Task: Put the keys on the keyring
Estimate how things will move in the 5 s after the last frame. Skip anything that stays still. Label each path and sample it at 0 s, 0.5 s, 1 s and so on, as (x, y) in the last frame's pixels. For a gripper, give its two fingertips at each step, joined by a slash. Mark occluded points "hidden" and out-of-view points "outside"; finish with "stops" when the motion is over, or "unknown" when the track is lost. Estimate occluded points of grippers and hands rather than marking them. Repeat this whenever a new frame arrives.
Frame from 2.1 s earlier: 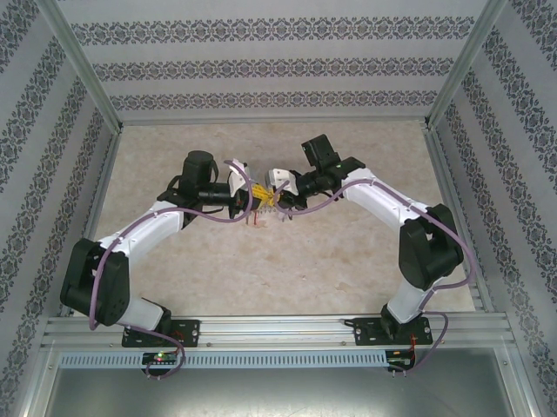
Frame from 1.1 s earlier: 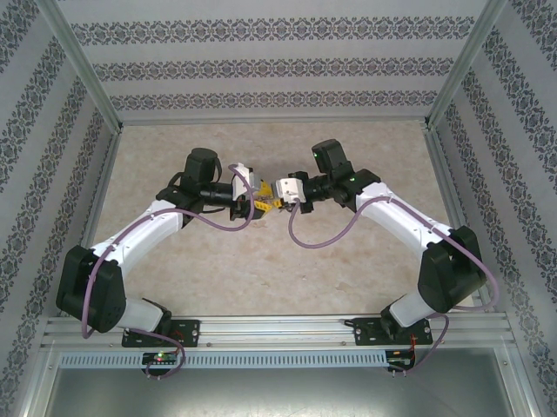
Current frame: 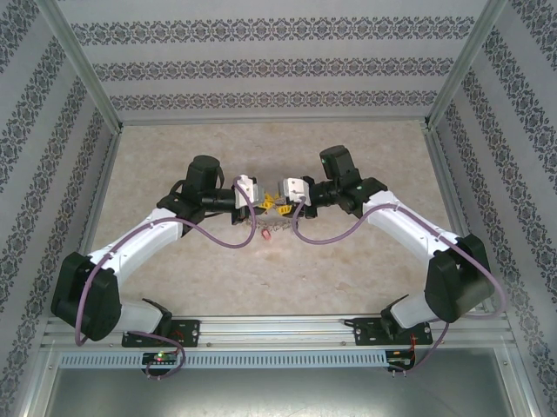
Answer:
large metal keyring: (276, 213) (281, 211) (283, 211) (280, 210) (277, 209) (274, 206) (273, 201) (270, 202) (267, 205) (263, 208) (263, 210)
robot's left gripper: (273, 204)/(273, 204) (275, 198)/(275, 198) (277, 196)/(277, 196) (277, 192)/(277, 192) (275, 191)/(275, 191) (273, 188)/(273, 188) (270, 179)/(275, 187) (257, 166)/(262, 182) (264, 176)/(265, 189) (268, 182)/(268, 190) (267, 186)/(267, 186)
robot's right gripper: (277, 210)/(276, 199) (293, 211)/(295, 196) (292, 208)/(294, 194) (281, 207)/(283, 197) (279, 200)/(281, 192) (274, 193)/(276, 189) (277, 186)/(278, 185) (286, 181)/(287, 180) (283, 178)/(284, 177) (272, 187)/(272, 186) (268, 187)/(268, 186)

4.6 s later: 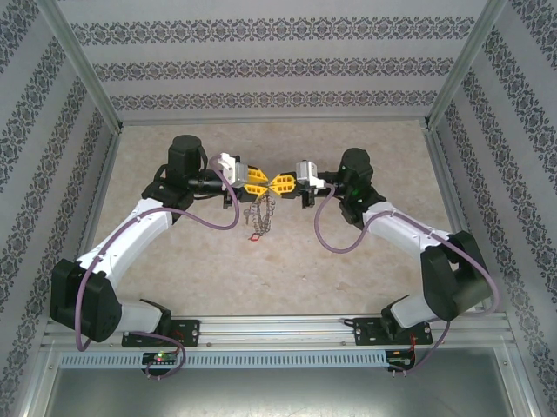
large metal keyring: (263, 208) (263, 211) (266, 213) (270, 216) (271, 215) (269, 212) (268, 211) (267, 209) (272, 215) (272, 207) (270, 215)
robot's left gripper: (268, 182)/(268, 190) (267, 187)/(267, 187) (267, 198)/(267, 198) (266, 200)/(266, 200) (267, 199)/(267, 199) (267, 194)/(267, 203) (269, 193)/(269, 198) (268, 195)/(268, 195) (268, 197)/(268, 197) (270, 193)/(270, 193) (270, 192)/(271, 197)
robot's right gripper: (270, 187)/(270, 186) (269, 190)/(268, 184) (272, 199)/(272, 190) (268, 205)/(268, 196) (269, 199)/(269, 198) (272, 197)/(272, 196) (272, 197)/(272, 196) (271, 195)/(271, 194) (273, 197)/(273, 196) (273, 200)/(273, 192) (274, 195)/(274, 195)

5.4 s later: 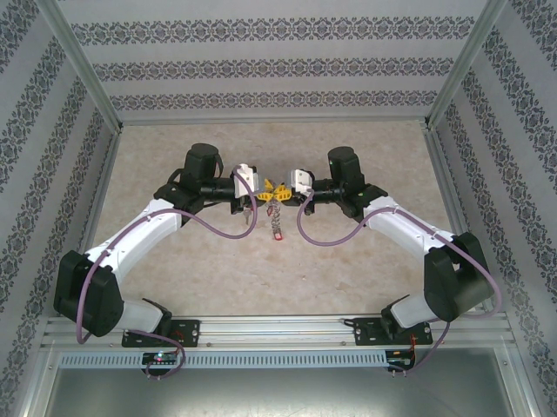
large metal keyring: (274, 208) (273, 209) (271, 213) (271, 210) (266, 209) (250, 206) (231, 204) (212, 203) (198, 203) stops
robot's left gripper: (272, 189)/(273, 195) (269, 186)/(270, 196) (270, 189)/(270, 195) (270, 193)/(270, 193) (264, 196)/(264, 196) (246, 185)/(246, 185) (196, 179)/(196, 179) (185, 187)/(185, 187) (188, 188)/(188, 188) stops
robot's right gripper: (274, 196)/(274, 195) (274, 195)/(274, 195) (273, 194)/(273, 193) (273, 193)/(273, 192) (274, 202)/(274, 184) (272, 195)/(275, 178) (266, 180)/(273, 178) (256, 197)/(266, 199) (248, 208)/(254, 213) (250, 206)/(255, 210) (253, 205)/(259, 209)

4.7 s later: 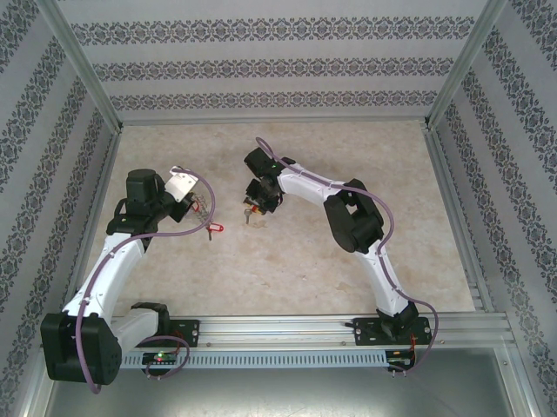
large metal keyring: (198, 205) (200, 206) (203, 207) (204, 206) (205, 207) (205, 207) (214, 208) (235, 214) (246, 216) stops
key with red tag: (252, 211) (252, 211) (252, 211) (252, 211) (252, 211) (252, 211) (256, 205) (255, 198) stops
robot's left gripper: (190, 189)/(190, 189) (191, 189)/(191, 189) (193, 190)/(193, 190) (194, 189)/(194, 189) (194, 191)/(194, 191) (195, 191)/(195, 191) (201, 192)/(201, 192) (230, 199)/(230, 199) (242, 199)/(242, 199) (247, 200)/(247, 200) (247, 199)/(247, 199)
robot's right gripper: (251, 206)/(257, 210) (252, 204)/(258, 206) (257, 217)/(259, 210) (255, 215)/(255, 208) (256, 213)/(256, 207) (255, 212)/(255, 208) (258, 210)/(258, 209) (258, 190)/(259, 189) (258, 204)/(259, 203) (255, 202)/(255, 202) (253, 199)/(253, 198)

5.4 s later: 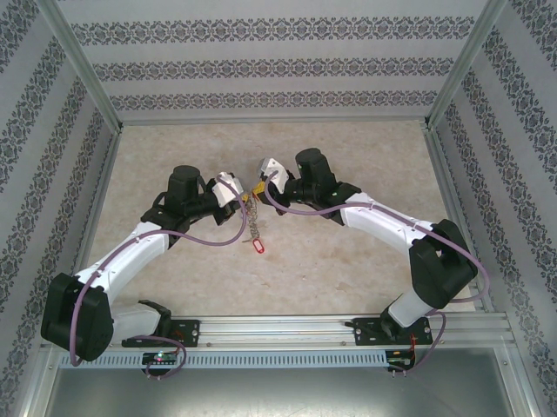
large metal keyring: (252, 213) (255, 210) (256, 205) (261, 210) (266, 215) (268, 214) (270, 213) (272, 214) (275, 216) (274, 214) (271, 203)
key with red tag: (255, 195) (257, 190) (259, 190) (263, 194) (267, 199) (267, 203) (266, 207) (269, 210) (273, 213) (275, 207) (269, 198)
robot's left gripper: (248, 196)/(248, 196) (250, 193)/(250, 193) (253, 188)/(253, 188) (259, 195)/(259, 195) (263, 197)/(263, 197) (264, 200)/(264, 200) (267, 198)/(267, 198) (270, 200)/(270, 200) (271, 200)/(271, 200) (269, 191)/(271, 200) (259, 183)/(263, 200)
robot's right gripper: (255, 192)/(255, 191) (261, 190)/(261, 189) (262, 193)/(262, 192) (275, 194)/(276, 188) (271, 204)/(271, 194) (270, 203)/(270, 202) (273, 212)/(272, 205) (283, 203)/(283, 191) (276, 201)/(276, 198) (274, 199)/(274, 198) (271, 189)/(271, 189)

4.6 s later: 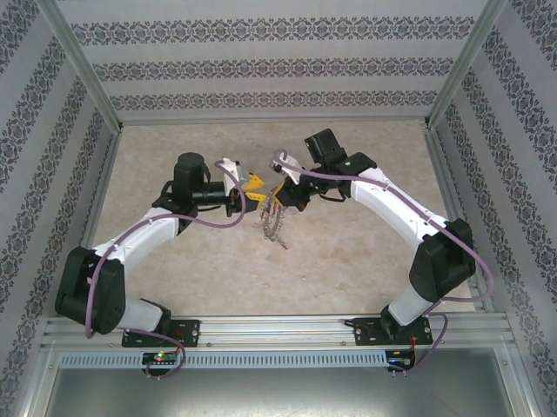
large metal keyring: (274, 214) (270, 201) (268, 206) (260, 204) (266, 208) (268, 216) (271, 224) (272, 228) stops
key with red tag: (275, 205) (267, 196) (264, 195) (262, 194) (264, 200) (265, 208) (269, 218) (271, 223) stops
robot's left gripper: (264, 185)/(266, 197) (259, 184)/(263, 202) (260, 180)/(266, 200) (263, 194)/(264, 200) (263, 198)/(264, 201) (263, 206)/(264, 208) (269, 217)/(269, 220) (270, 221)/(270, 224) (270, 223)/(269, 226) (270, 224)/(270, 227) (267, 214)/(264, 227)
robot's right gripper: (274, 199)/(274, 198) (270, 190)/(270, 190) (265, 190)/(265, 190) (265, 192)/(266, 192) (264, 192)/(267, 193) (281, 193)/(286, 186) (284, 209)/(281, 197) (278, 213)/(272, 204) (276, 218)/(272, 214) (275, 219)/(273, 217) (280, 222)/(280, 221)

